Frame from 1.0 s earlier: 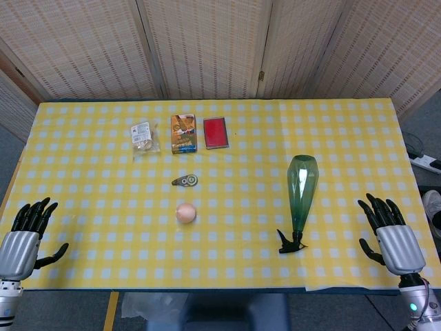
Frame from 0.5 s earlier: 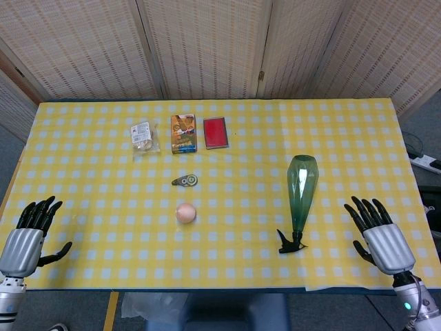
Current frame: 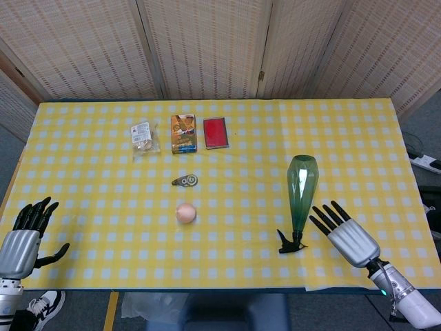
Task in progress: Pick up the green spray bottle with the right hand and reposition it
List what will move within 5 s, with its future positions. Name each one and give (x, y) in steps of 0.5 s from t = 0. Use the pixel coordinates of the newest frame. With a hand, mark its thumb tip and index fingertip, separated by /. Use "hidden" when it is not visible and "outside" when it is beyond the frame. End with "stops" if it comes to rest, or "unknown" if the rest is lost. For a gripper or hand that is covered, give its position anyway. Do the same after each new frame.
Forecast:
green spray bottle: (301, 196) (301, 196) (301, 196) (298, 194) (293, 190) (289, 186) (289, 185) (288, 185) (285, 183) (271, 177) (248, 168)
left hand: (68, 244)/(58, 203) (68, 245)/(58, 203) (67, 245)/(57, 204) (66, 246)/(55, 204) (62, 246)/(51, 204) (60, 247)/(48, 205) (57, 246)/(43, 204) (54, 245)/(39, 203) stops
right hand: (332, 243)/(310, 217) (333, 251)/(313, 230) (327, 252)/(309, 236) (312, 245)/(295, 233) (294, 231)/(278, 221) (283, 218)/(269, 207) (278, 207)/(263, 196) (274, 205)/(261, 194) (271, 204)/(258, 194) (263, 194)/(251, 184) (259, 180)/(254, 161)

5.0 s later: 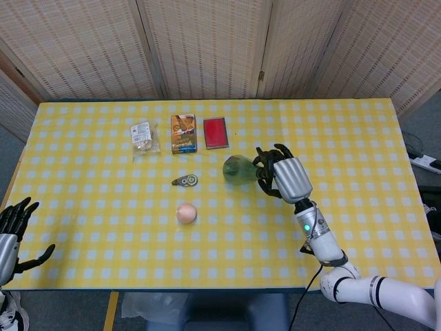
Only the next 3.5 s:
green spray bottle: (248, 168) (265, 165) (266, 168) (267, 171) (269, 174) stops
left hand: (54, 245)/(39, 203) (55, 245)/(40, 203) (56, 245)/(43, 203) (56, 246)/(43, 204) (57, 246)/(44, 204) (59, 246)/(47, 204) (62, 245)/(50, 203) (64, 244)/(53, 203)
right hand: (259, 180)/(254, 161) (265, 169)/(267, 150) (272, 167)/(276, 147) (273, 170)/(274, 152) (275, 174)/(273, 156) (294, 189)/(291, 165) (321, 210)/(319, 180) (349, 232)/(346, 195)

